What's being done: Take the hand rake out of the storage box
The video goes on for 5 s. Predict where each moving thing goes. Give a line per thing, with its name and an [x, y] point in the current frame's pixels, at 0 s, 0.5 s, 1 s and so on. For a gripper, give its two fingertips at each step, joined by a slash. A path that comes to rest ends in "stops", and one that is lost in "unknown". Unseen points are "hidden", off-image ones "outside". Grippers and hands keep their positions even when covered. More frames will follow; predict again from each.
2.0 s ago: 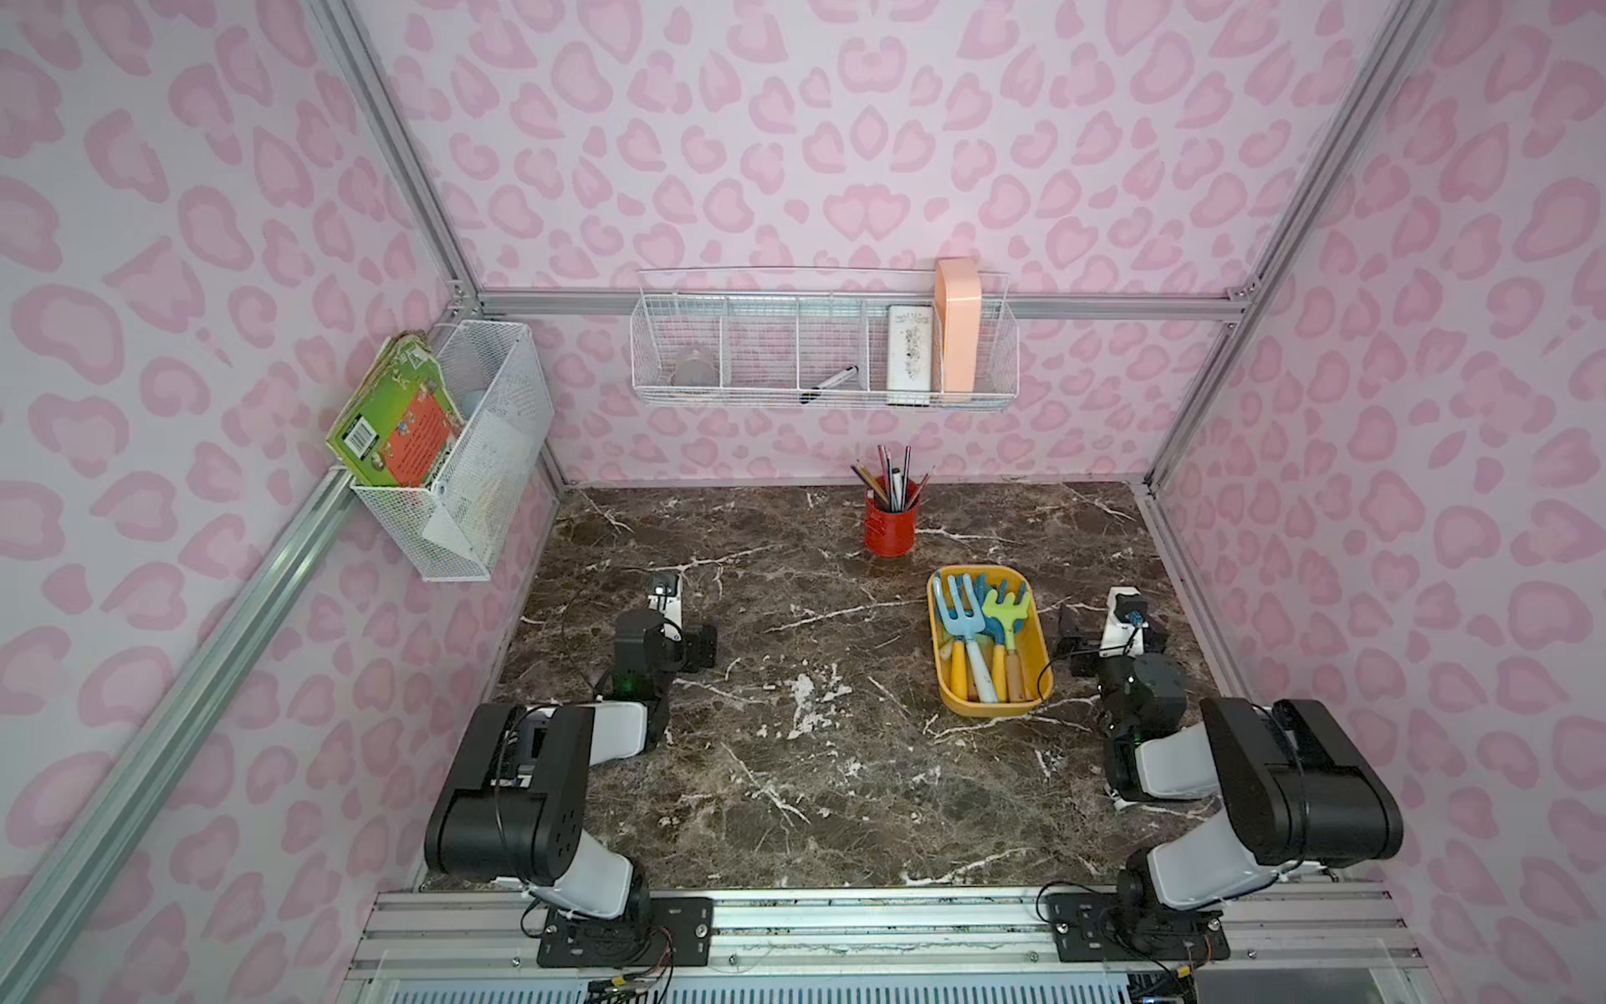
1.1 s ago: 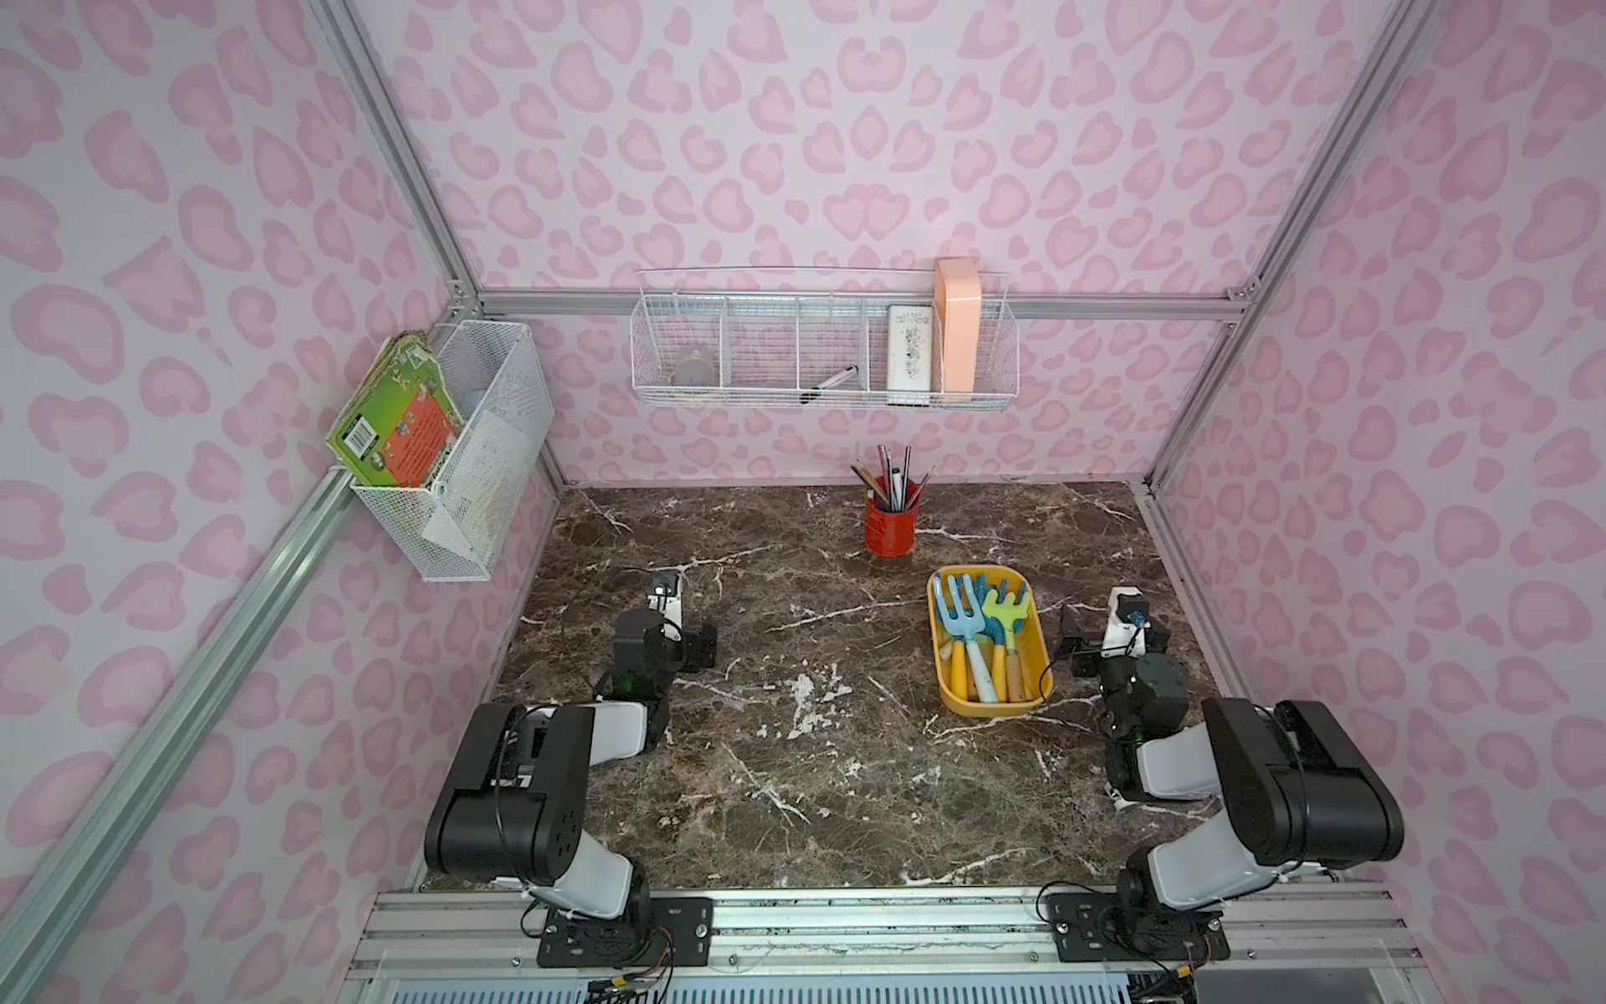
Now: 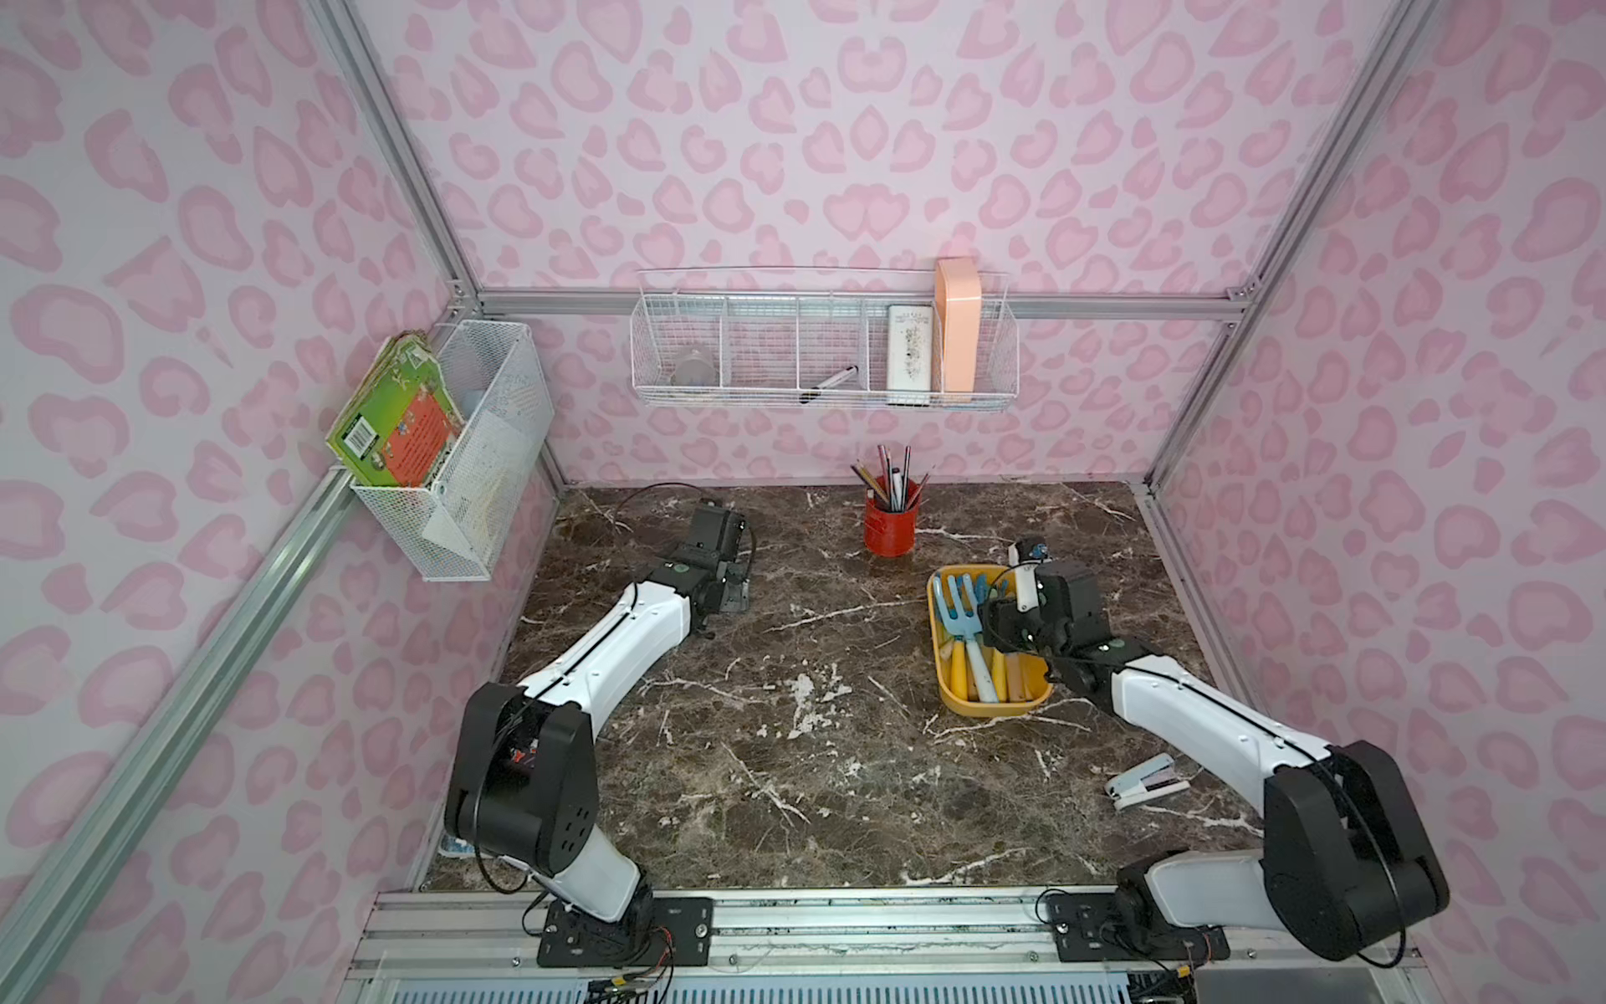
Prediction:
lime hand rake with wooden handle: [1009, 640] [1009, 640] [1009, 640] [1009, 640] [1009, 640] [1009, 640] [1028, 631] [1073, 613] [1082, 624] stops
left gripper: [705, 597]/[740, 602] [718, 635]/[750, 640] [720, 638]/[753, 643] [719, 637]/[752, 642] [717, 635]/[750, 640] [716, 635]/[748, 640] [716, 633]/[749, 638] [724, 627]/[756, 632] [740, 619]/[772, 624] stops
right gripper: [996, 617]/[1026, 615] [1006, 640]/[1036, 640] [999, 653]/[1026, 653] [1001, 650]/[1028, 650] [1003, 649]/[1030, 649] [1000, 658]/[1025, 658] [1022, 651]/[1037, 651] [1066, 631]/[1081, 631] [1076, 637]/[1093, 637] [1054, 634]/[1078, 634] [1005, 618]/[1034, 618]

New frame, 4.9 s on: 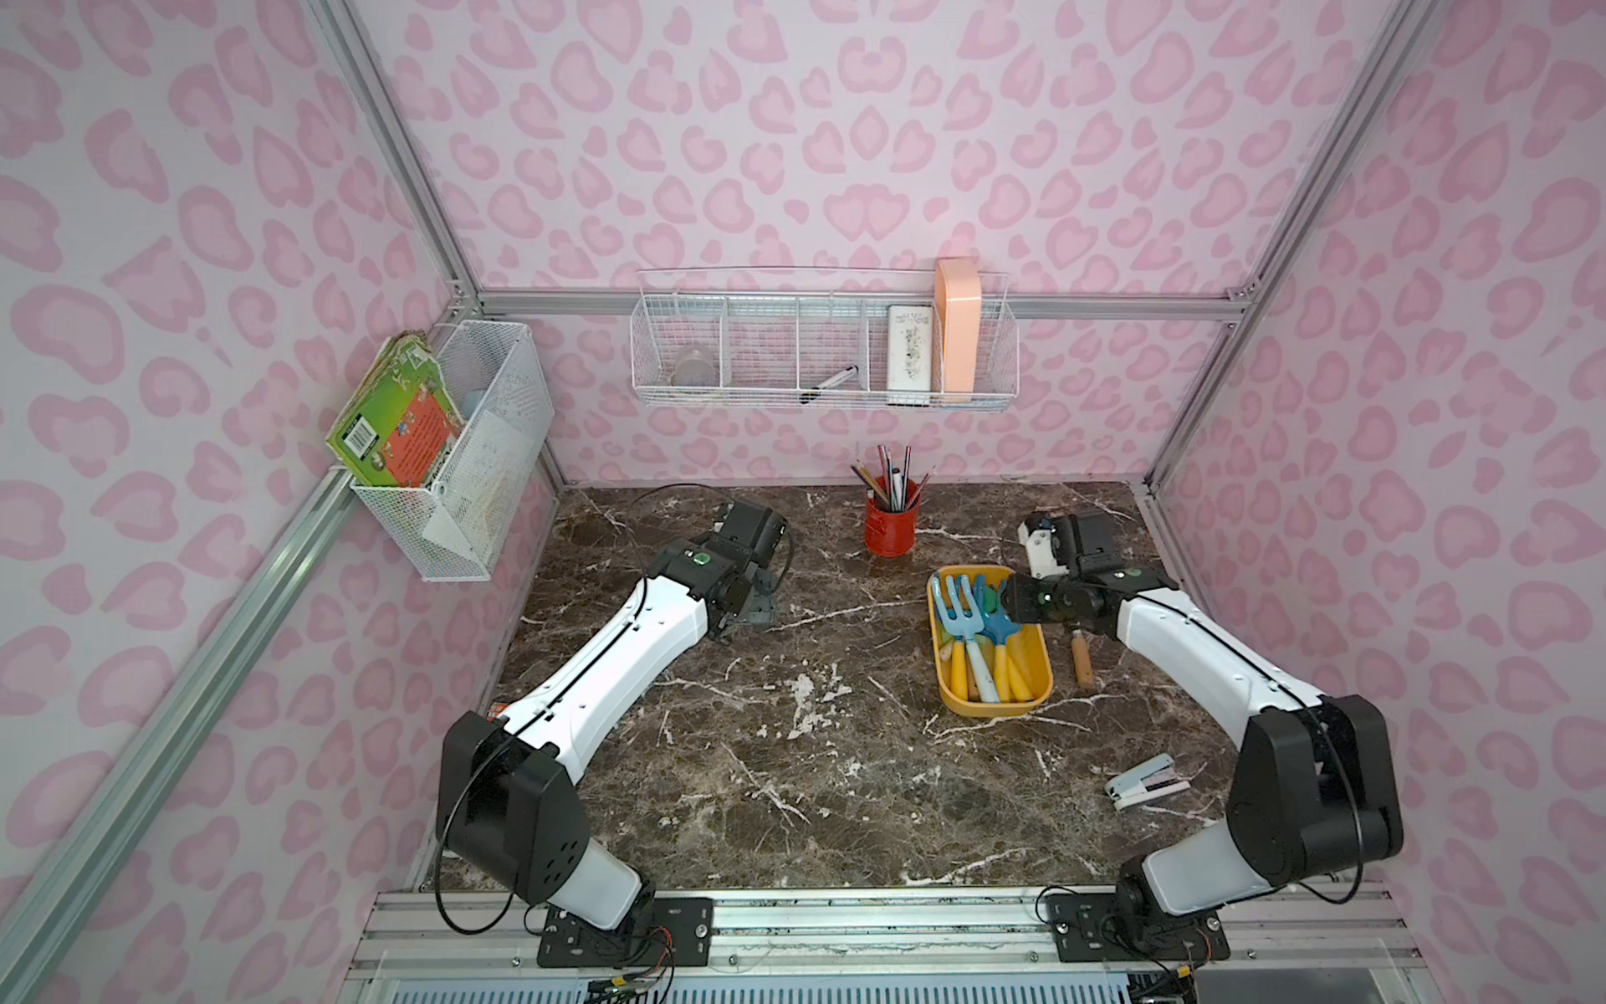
blue hand rake with yellow handle: [1001, 640] [1001, 640] [1003, 629] [1089, 606] [1134, 635] stops
left gripper: [738, 615]/[770, 620] [738, 617]/[770, 622] [738, 620]/[770, 625] [738, 618]/[770, 623] [750, 603]/[783, 608] [755, 597]/[788, 602] [755, 597]/[788, 602] [753, 600]/[785, 605] [748, 620]/[780, 625] [786, 628]/[818, 635] [848, 645]/[881, 653]
right gripper: [1009, 610]/[1039, 610] [991, 653]/[1016, 653] [996, 635]/[1012, 635] [1083, 615]/[1098, 615] [1127, 641]/[1142, 641] [1127, 643]/[1142, 643] [1117, 648]/[1144, 648] [1119, 630]/[1149, 630] [1029, 648]/[1059, 648] [976, 665]/[1006, 665] [976, 663]/[999, 660]

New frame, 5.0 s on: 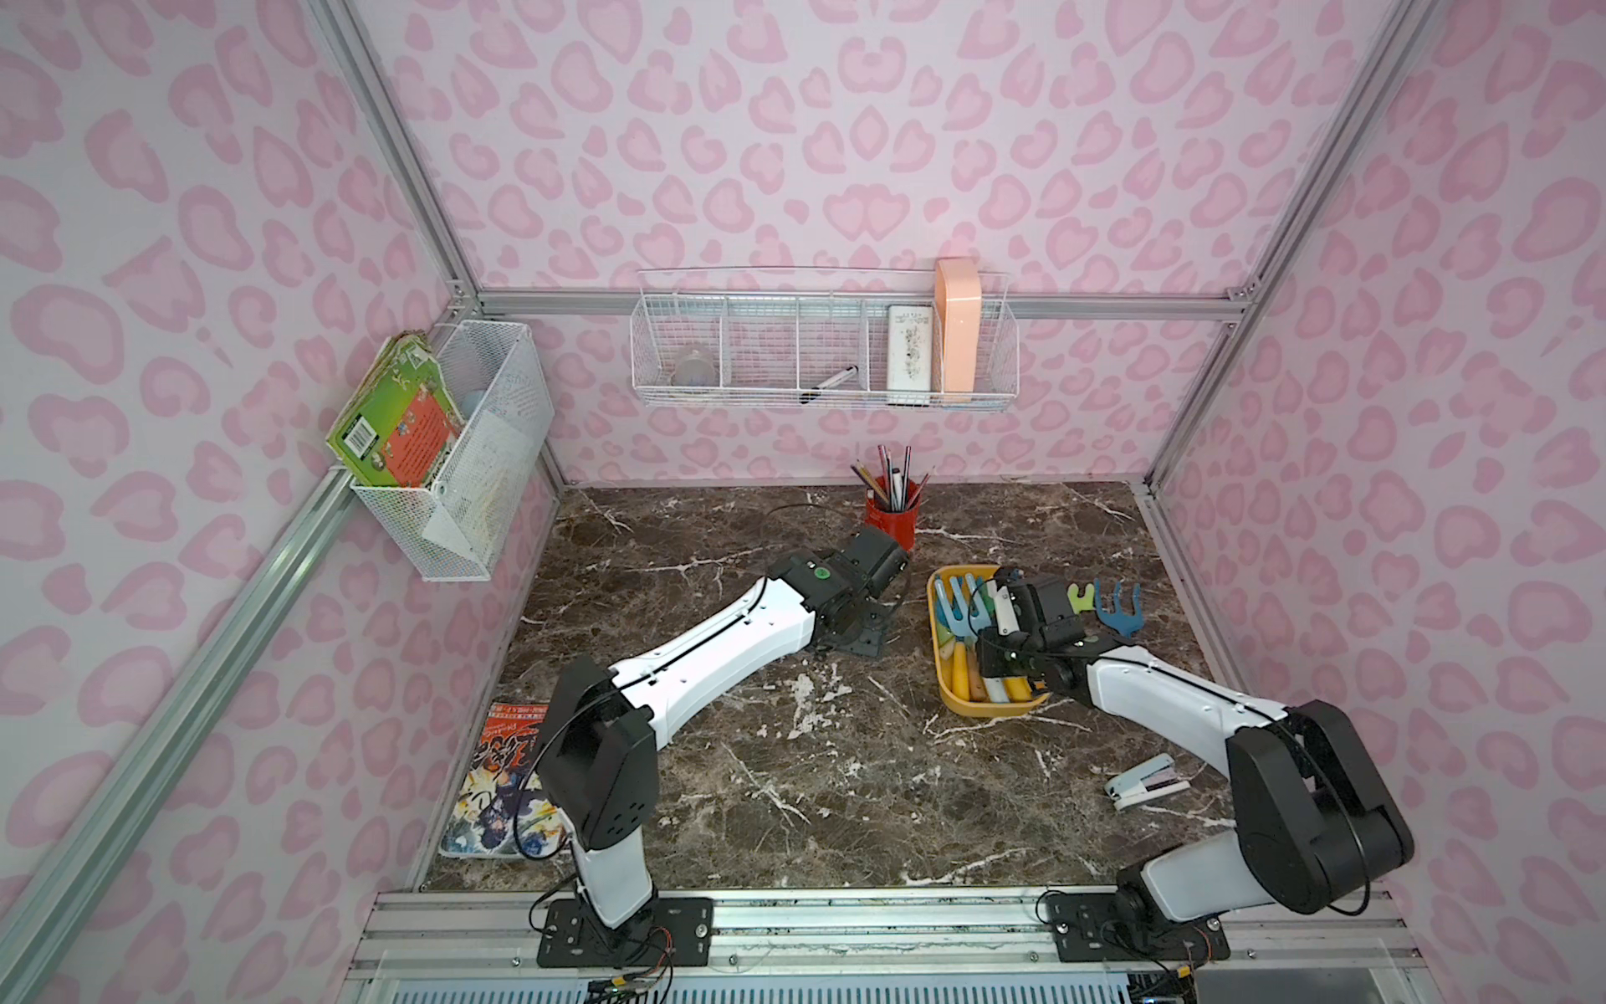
yellow storage box: [989, 640] [989, 640] [989, 640] [987, 642] [986, 643] [965, 646] [932, 648] [893, 650] stops
light blue garden fork: [976, 638] [979, 638] [983, 631] [1032, 620] [1060, 621] [1069, 624] [1057, 632] [1029, 638] stops
blue hand rake with yellow handle: [959, 640] [959, 640] [959, 640] [957, 640] [956, 640] [938, 640] [907, 641] [868, 645] stops
dark green rake with wooden handle: [986, 627] [986, 627] [986, 627] [986, 627] [986, 630] [973, 633] [945, 636] [906, 638] stops
blue hand rake with yellow handle: [999, 648] [999, 648] [999, 648] [999, 648] [999, 648] [979, 652] [947, 655] [911, 658] stops
lime garden tool with brown handle: [971, 655] [971, 655] [971, 655] [967, 655] [966, 655] [945, 655] [912, 656] [876, 660] stops
left gripper: [848, 645]/[881, 653] [896, 650]/[926, 658] [904, 650]/[934, 658] [924, 646]/[950, 654] [930, 649]/[946, 653] [911, 646]/[924, 650] [881, 644]/[893, 649] [843, 650]/[856, 655] [833, 653]/[846, 658] [828, 651]/[851, 658] [842, 650]/[871, 658]
right gripper: [976, 663]/[999, 660] [981, 663]/[996, 660] [981, 661]/[996, 658] [1025, 654]/[1040, 654] [1052, 657]/[1068, 657] [1061, 659]/[1076, 659] [1051, 663]/[1066, 663] [1026, 660]/[1041, 660] [1021, 658]/[1036, 658] [1018, 652]/[1044, 652] [1022, 641]/[1052, 641]

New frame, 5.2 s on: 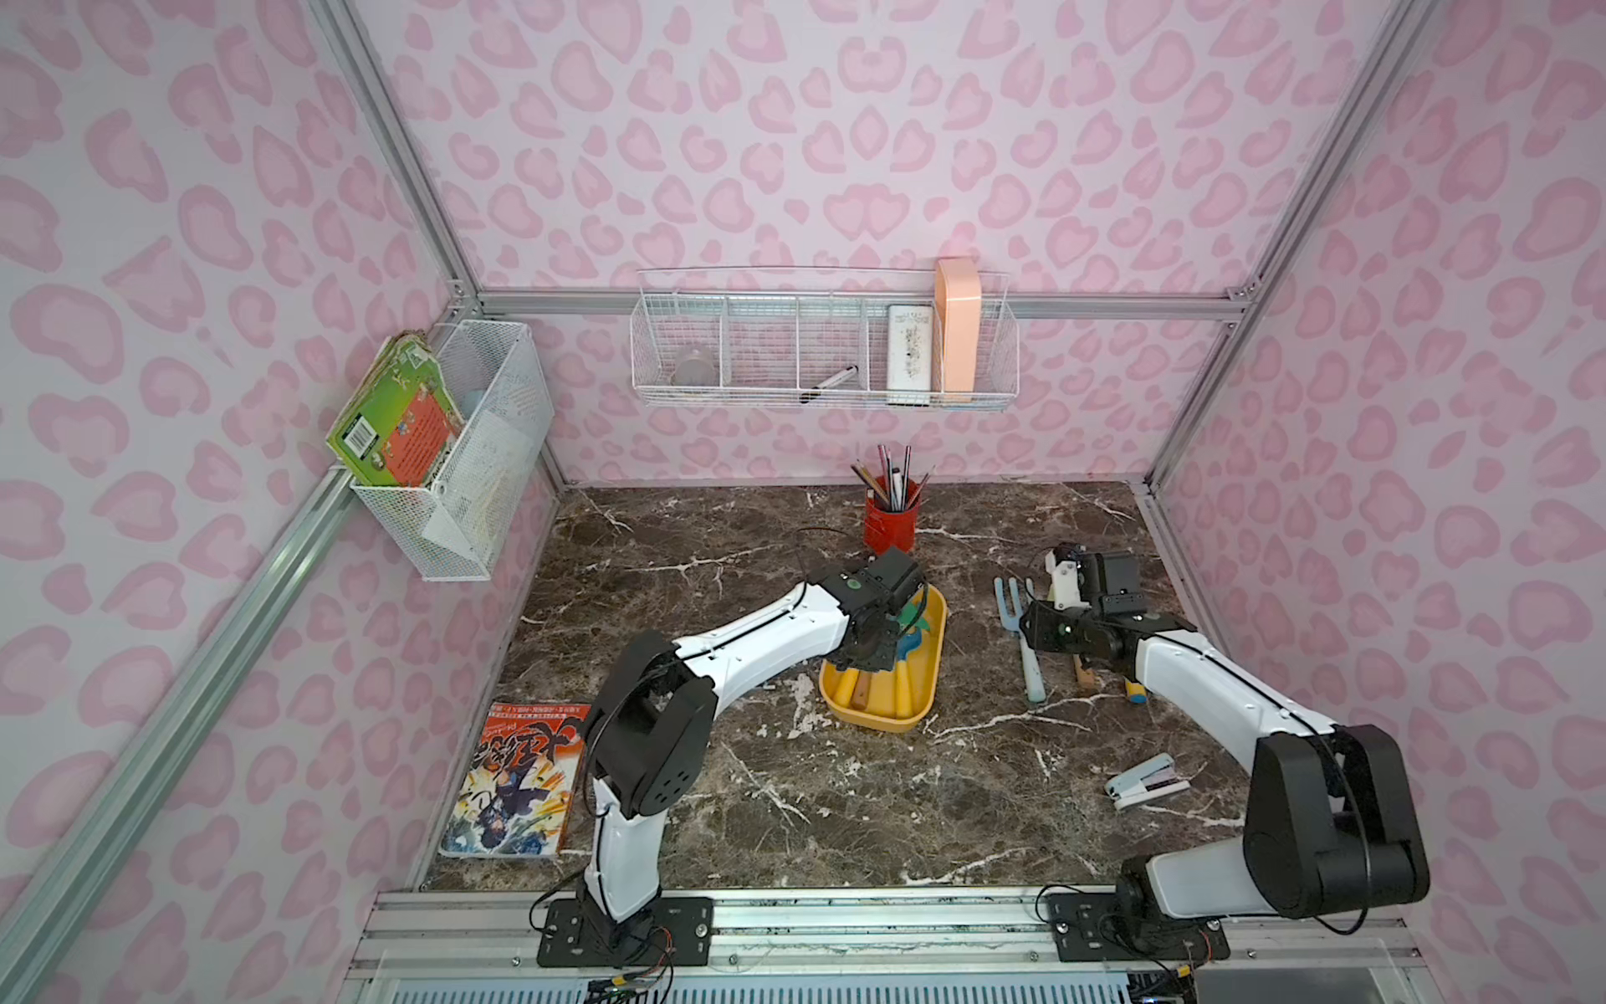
blue hand rake with yellow handle: [861, 648] [861, 648] [861, 648] [871, 643] [901, 634] [953, 641] [969, 651] stops
left gripper: [853, 650]/[883, 658] [848, 658]/[876, 665] [851, 656]/[872, 662] [864, 649]/[879, 653] [891, 644]/[907, 647] [945, 651]/[960, 654] [961, 661]/[976, 662] [964, 659]/[983, 659] [958, 648]/[985, 649] [911, 644]/[941, 650] [879, 647]/[907, 656]

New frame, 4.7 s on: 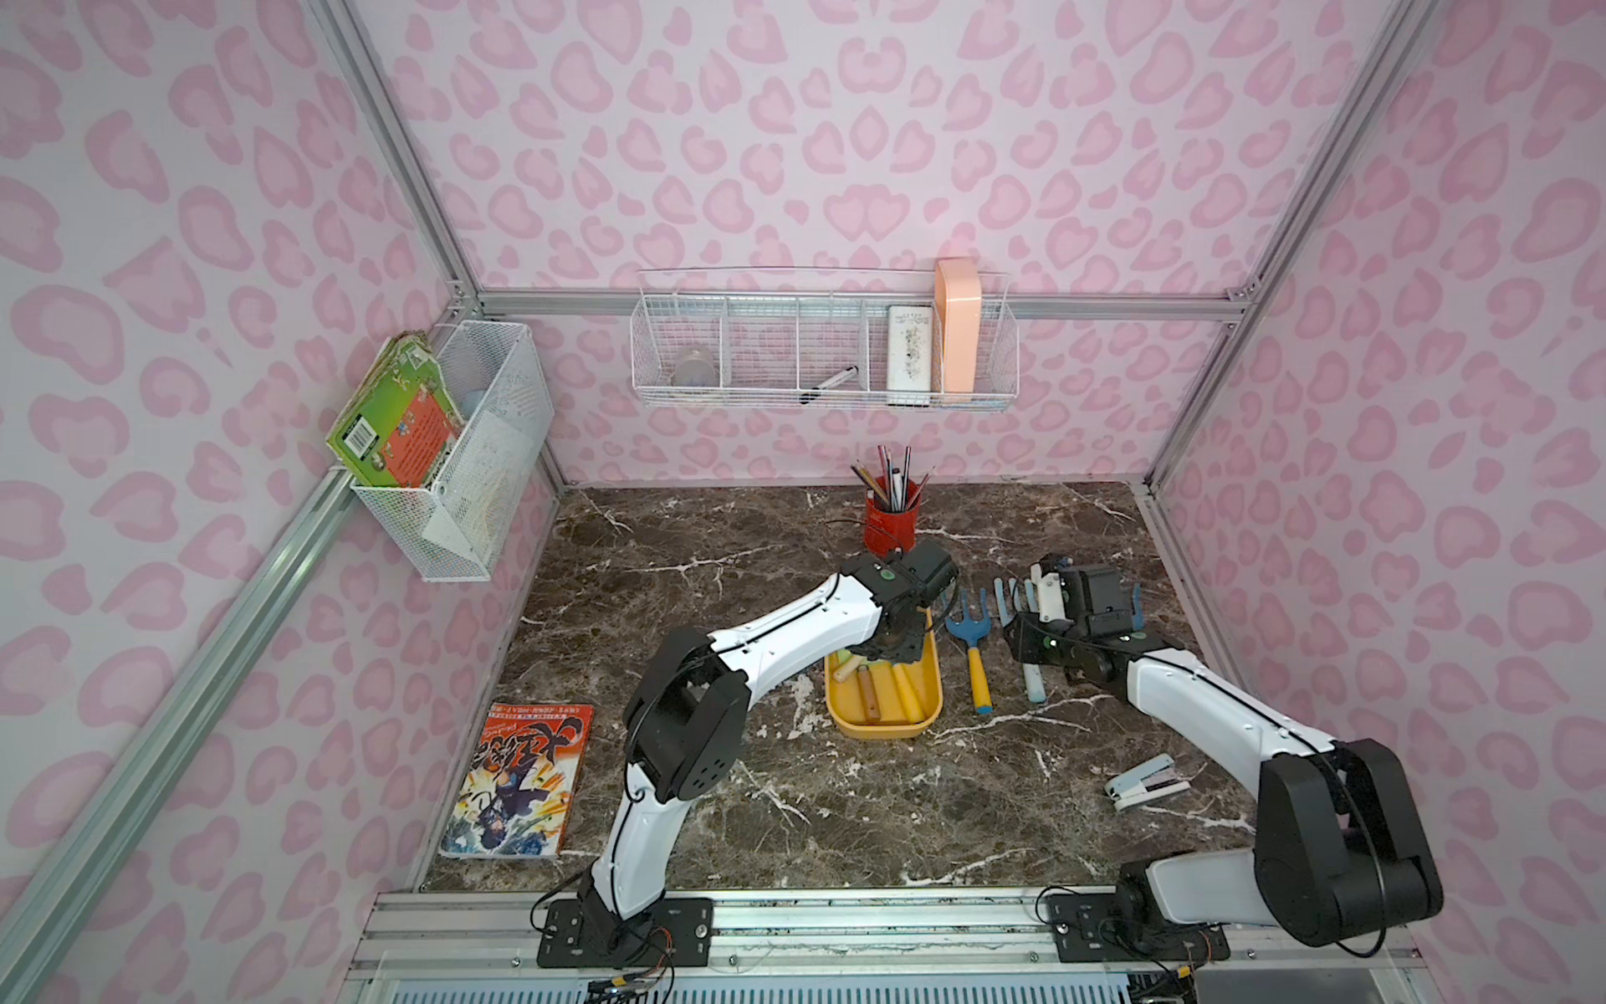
yellow storage box: [881, 658] [881, 656] [881, 655] [881, 655] [881, 655] [881, 655] [881, 655] [881, 655] [881, 655] [861, 658] [846, 660]
dark green rake with wooden handle: hidden hidden hidden hidden [924, 624] [927, 614] [930, 607] [933, 603] [952, 604] [966, 612] [957, 617]
blue hand rake with yellow handle: [893, 660] [893, 659] [893, 658] [893, 658] [893, 658] [893, 658] [893, 658] [893, 658] [893, 658] [871, 662] [853, 665]
lime garden tool with brown handle: [863, 673] [865, 671] [866, 670] [866, 670] [866, 670] [866, 670] [866, 670] [866, 670] [866, 670] [840, 670] [821, 670]
left gripper: [883, 645]/[913, 653] [876, 649]/[902, 658] [868, 653]/[891, 663] [889, 642]/[905, 649] [912, 631]/[924, 637] [918, 623]/[927, 632] [921, 617]/[930, 627] [913, 607]/[922, 625] [857, 628]/[872, 640] [809, 645]/[825, 650] [797, 645]/[809, 650]
right gripper: [1011, 645]/[1041, 645] [1000, 644]/[1029, 646] [989, 643]/[1016, 648] [964, 633]/[988, 651] [940, 620]/[962, 648] [930, 602]/[947, 633] [923, 592]/[938, 618] [927, 591]/[938, 608] [948, 595]/[958, 605] [960, 609]/[974, 613] [949, 620]/[964, 621]

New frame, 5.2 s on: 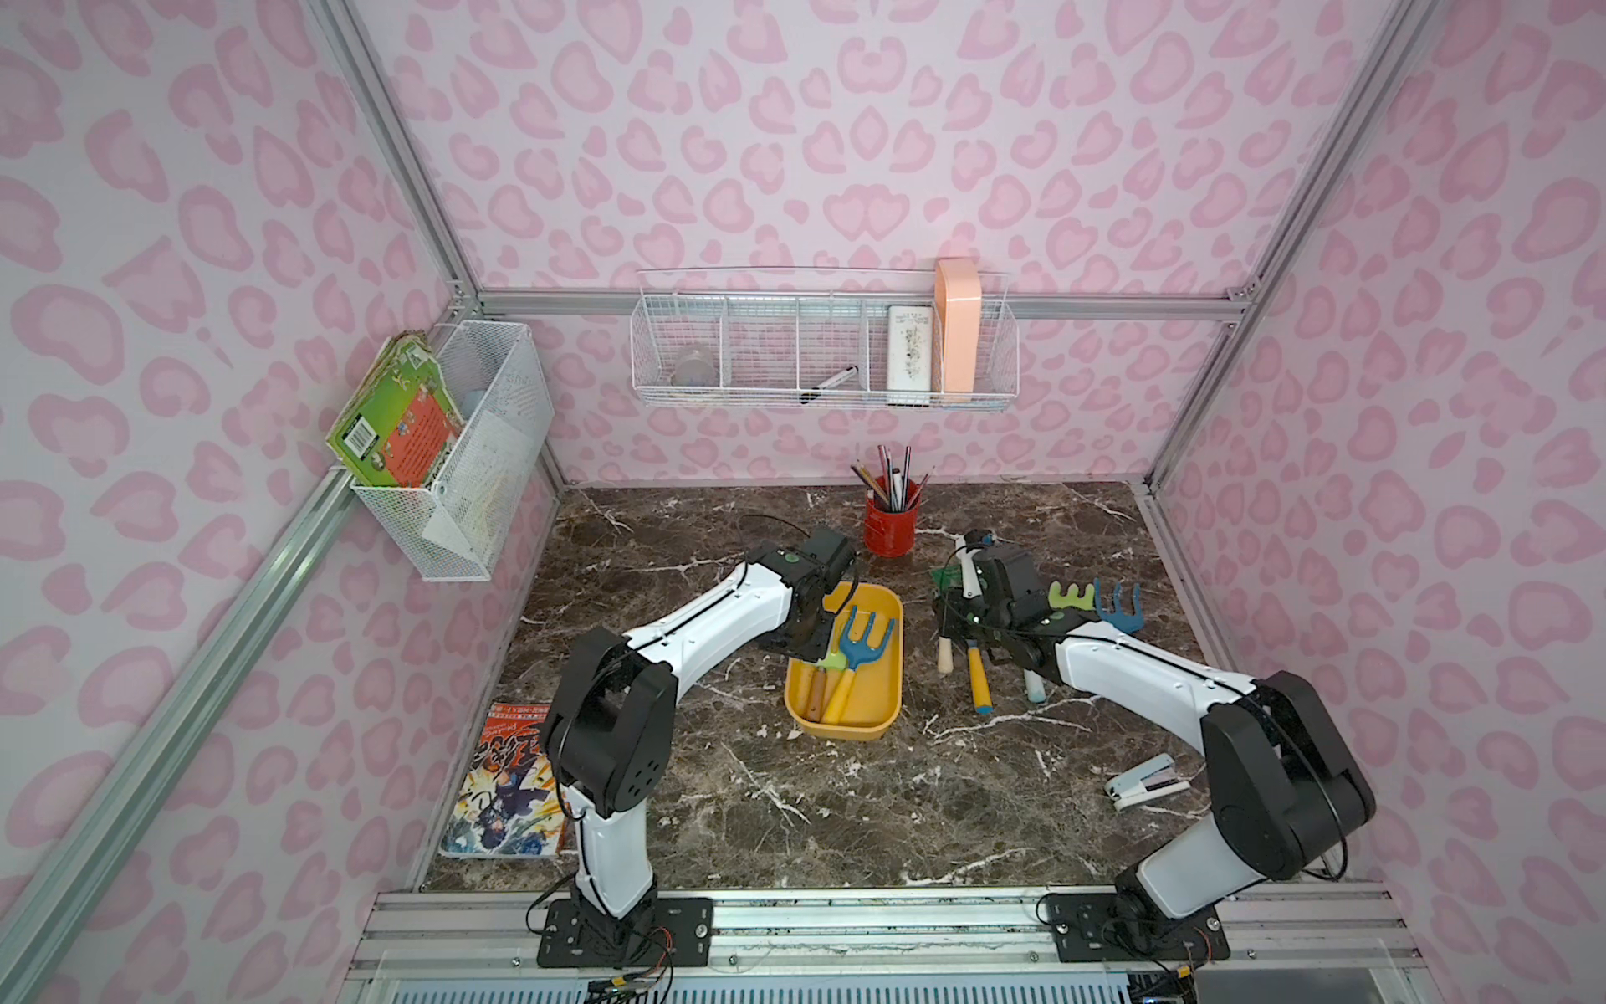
yellow storage box: [846, 660] [833, 660] [808, 658] stops
dark green rake with wooden handle: [946, 617] [941, 622] [918, 638] stops
blue hand rake with yellow handle: [853, 665] [843, 665] [818, 663] [818, 663] [818, 663] [818, 663] [818, 663] [817, 660] [813, 650] [883, 643] [896, 657]
lime garden tool with brown handle: [821, 670] [811, 670] [785, 668] stops
left gripper: [795, 645]/[808, 650] [785, 645]/[798, 650] [760, 640]/[773, 645] [756, 632]/[781, 639] [752, 628]/[781, 636] [770, 641]/[801, 649] [800, 660]/[831, 670] [800, 674]/[821, 683] [801, 660]/[816, 665] [870, 654]/[885, 659] [884, 668]/[899, 673]
right gripper: [939, 622]/[954, 622] [934, 625]/[949, 625] [911, 640]/[926, 638] [911, 648]/[936, 644] [914, 647]/[944, 643] [933, 640]/[962, 639] [959, 633]/[986, 633] [958, 630]/[986, 633] [966, 623]/[994, 625] [992, 634]/[1020, 636] [1003, 641]/[1031, 644]

